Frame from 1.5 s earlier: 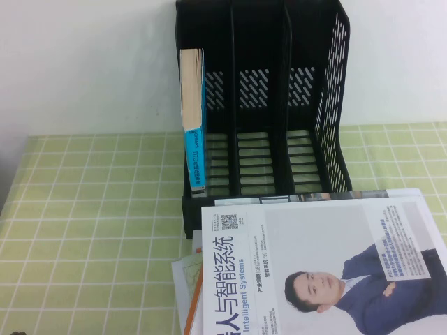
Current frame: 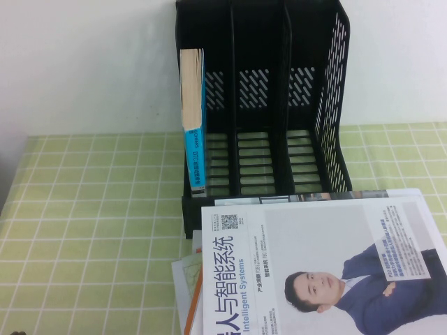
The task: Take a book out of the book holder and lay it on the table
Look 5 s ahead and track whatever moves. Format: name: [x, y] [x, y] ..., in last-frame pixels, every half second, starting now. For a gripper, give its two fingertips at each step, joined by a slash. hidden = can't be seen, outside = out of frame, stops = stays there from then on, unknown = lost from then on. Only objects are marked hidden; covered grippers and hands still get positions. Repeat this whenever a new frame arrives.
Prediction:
blue and grey book: [195, 122] [195, 122] [195, 122] [195, 122] [195, 122] [195, 122] [195, 122] [199, 122] [206, 121] [213, 120] [201, 122]
robot's left gripper: outside outside outside outside outside [10, 215]/[10, 215] [113, 113]/[113, 113] [186, 93]/[186, 93] [192, 105]/[192, 105] stops
robot's right gripper: outside outside outside outside outside outside outside [401, 181]/[405, 177] [250, 170]/[268, 152] [198, 161]/[219, 143] [182, 172]/[205, 155]

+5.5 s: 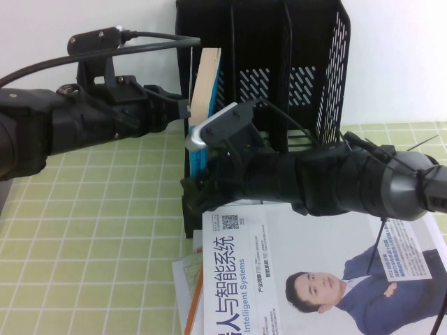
blue and grey book: [201, 122] [194, 117] [195, 118] [213, 107] [235, 80] [261, 43] [288, 6] [296, 80] [305, 154] [299, 180] [302, 219]
robot's left gripper: [190, 103]/[190, 103] [189, 100]/[189, 100] [190, 101]/[190, 101] [191, 93]/[191, 93] [196, 89]/[196, 89] [174, 15]/[174, 15] outside outside outside outside outside
robot's right gripper: [183, 184]/[205, 169] [178, 164]/[200, 155] [188, 157]/[202, 151] [209, 111]/[223, 108] [229, 51]/[244, 48] outside outside [177, 57]/[182, 24] [282, 180]/[278, 155] [261, 164]/[260, 143] [298, 275]/[292, 255]

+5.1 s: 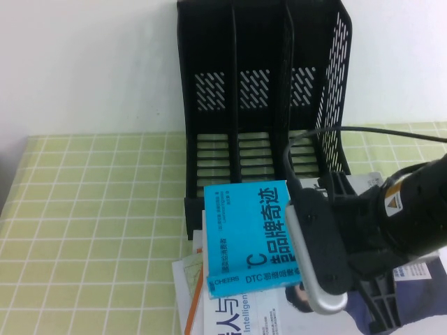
blue and grey book: [304, 230] [318, 244] [322, 268] stops
robot's left gripper: outside outside outside [16, 175]/[16, 175] [47, 223]/[47, 223] [48, 221]/[48, 221] [71, 242]/[71, 242] [106, 308]/[106, 308] [12, 267]/[12, 267] outside outside
robot's right gripper: [299, 288]/[293, 267] [305, 313]/[299, 281] [337, 298]/[331, 269] outside outside outside outside stops

